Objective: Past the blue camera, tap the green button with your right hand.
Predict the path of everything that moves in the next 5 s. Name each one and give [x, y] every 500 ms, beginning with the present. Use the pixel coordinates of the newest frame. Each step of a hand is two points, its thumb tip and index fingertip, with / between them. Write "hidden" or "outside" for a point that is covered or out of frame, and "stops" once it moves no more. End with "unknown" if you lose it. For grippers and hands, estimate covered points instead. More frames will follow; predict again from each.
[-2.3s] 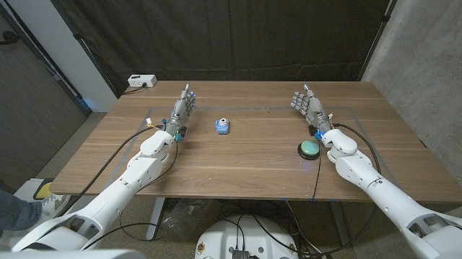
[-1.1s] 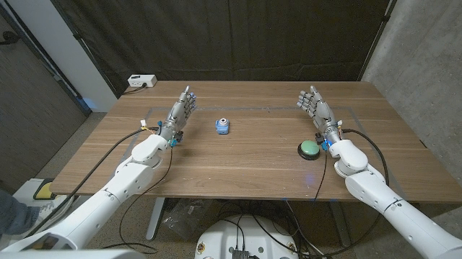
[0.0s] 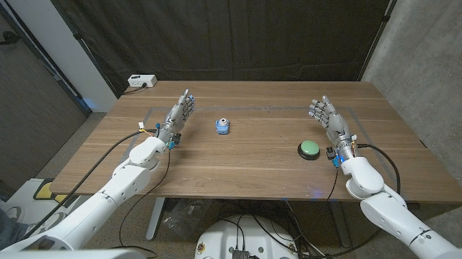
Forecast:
left robot hand: [187, 90]/[191, 96] [191, 88]/[194, 95] [194, 88]/[197, 95] stops
right robot hand: [324, 96]/[313, 101] [330, 102]/[317, 107] [333, 107]/[320, 111] [333, 111]/[321, 113] [332, 114]/[322, 115] [325, 117]/[321, 115] [319, 119]/[319, 113] [308, 123]/[315, 113] [302, 129]/[311, 118] [299, 134]/[308, 123] [297, 139]/[306, 129]

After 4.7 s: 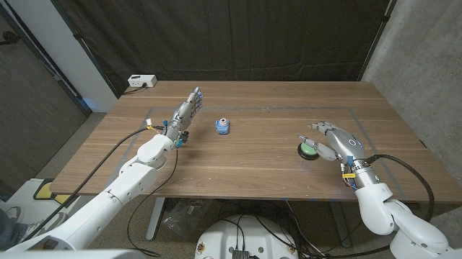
right robot hand: [299, 136]/[308, 125] [296, 141]/[305, 131] [297, 146]/[305, 137] [297, 149]/[305, 141] [297, 151]/[305, 144] stops

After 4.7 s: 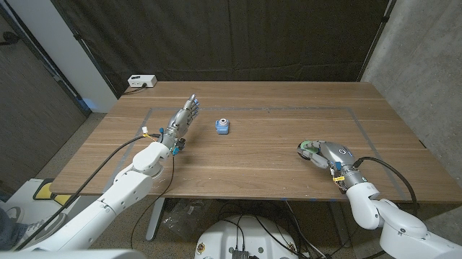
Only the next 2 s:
robot's right hand: [298, 160] [299, 160] [300, 154] [299, 149] [298, 146]

